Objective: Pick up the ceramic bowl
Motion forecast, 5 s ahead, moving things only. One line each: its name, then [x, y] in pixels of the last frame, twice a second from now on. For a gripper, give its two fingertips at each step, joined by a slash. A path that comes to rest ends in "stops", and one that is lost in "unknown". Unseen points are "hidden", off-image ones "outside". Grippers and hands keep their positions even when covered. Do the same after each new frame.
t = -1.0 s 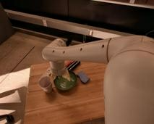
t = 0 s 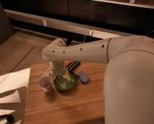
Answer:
robot's right gripper: [54, 81]/[69, 80] [54, 81]/[69, 80] [54, 81]/[69, 80] [53, 81]/[68, 79] [57, 71]/[71, 67] [64, 66]/[78, 64] [64, 71]/[78, 69] [68, 76]/[81, 76] [69, 79]/[81, 79] [69, 81]/[78, 81] [73, 79]/[74, 79]

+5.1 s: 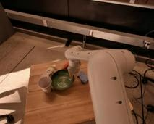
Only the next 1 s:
green ceramic bowl: [62, 80] [64, 77] [64, 71]
robot's right gripper: [73, 79]/[74, 79] [74, 74]/[76, 74] [73, 68]/[75, 68]

